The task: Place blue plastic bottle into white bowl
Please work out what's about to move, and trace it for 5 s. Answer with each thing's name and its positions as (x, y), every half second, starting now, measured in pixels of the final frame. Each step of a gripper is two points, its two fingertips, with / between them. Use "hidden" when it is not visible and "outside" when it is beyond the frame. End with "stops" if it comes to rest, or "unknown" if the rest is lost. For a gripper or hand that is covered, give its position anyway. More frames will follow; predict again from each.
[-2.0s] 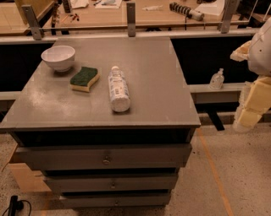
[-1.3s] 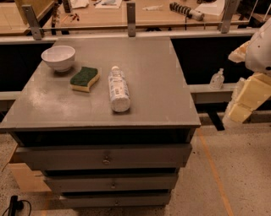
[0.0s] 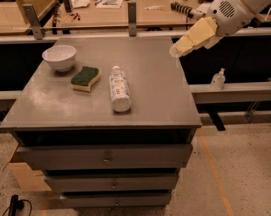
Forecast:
clear plastic bottle with white and blue label: (119, 89) (119, 89) (119, 89) (119, 89) (119, 89) (119, 89) (119, 89) (119, 89) (120, 88) (119, 83) (111, 69)
robot gripper: (172, 53)/(206, 46) (134, 64)/(181, 61) (106, 71)/(163, 71) (98, 71)/(157, 69) (89, 70)/(151, 67) (77, 70)/(138, 66) (76, 75)/(134, 69) (85, 81)/(135, 75) (99, 85)/(132, 78) (104, 81)/(127, 75) (94, 62)/(119, 58)

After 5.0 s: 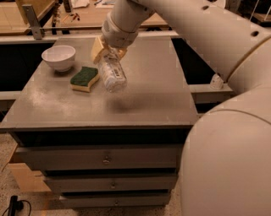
clear plastic bottle with white and blue label: (111, 69) (107, 65) (102, 63) (95, 49) (88, 34) (79, 23) (66, 19) (62, 22) (58, 26) (60, 30) (61, 34)
robot gripper: (94, 62)/(119, 58) (91, 55)/(115, 55) (87, 54)/(111, 54) (83, 37)/(105, 40) (78, 21)/(99, 25) (71, 9)/(91, 14) (58, 5)/(77, 11) (54, 10)/(73, 13) (50, 15)/(69, 17) (50, 22)/(70, 21) (50, 28)/(70, 26)

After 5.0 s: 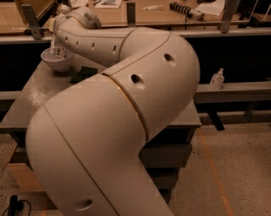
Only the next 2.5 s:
clear plastic bottle with white and blue label: (61, 34) (62, 36) (59, 41) (57, 44) stops
robot gripper: (50, 28)/(70, 26) (48, 30)/(72, 27) (43, 27)/(77, 25) (41, 25)/(83, 22) (55, 26)/(98, 21) (67, 27)/(110, 22)

